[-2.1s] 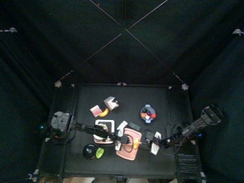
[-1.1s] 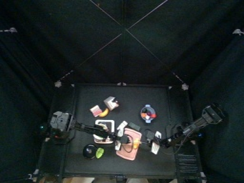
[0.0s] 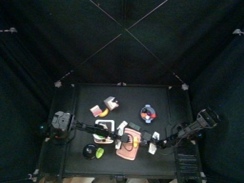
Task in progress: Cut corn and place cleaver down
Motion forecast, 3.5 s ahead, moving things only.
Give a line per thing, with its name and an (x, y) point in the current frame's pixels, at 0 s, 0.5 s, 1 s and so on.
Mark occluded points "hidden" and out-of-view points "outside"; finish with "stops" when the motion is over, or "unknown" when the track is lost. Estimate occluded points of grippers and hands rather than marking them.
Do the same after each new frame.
pink toy cleaver: (138, 142) (137, 141) (137, 141) (137, 140) (138, 138) (140, 136) (145, 136) (147, 137)
robot's left gripper: (128, 141) (128, 141) (128, 141) (128, 141) (130, 141) (124, 134) (121, 130) (117, 130)
robot's right gripper: (147, 142) (146, 141) (145, 141) (145, 141) (147, 140) (149, 140) (155, 141) (157, 142)

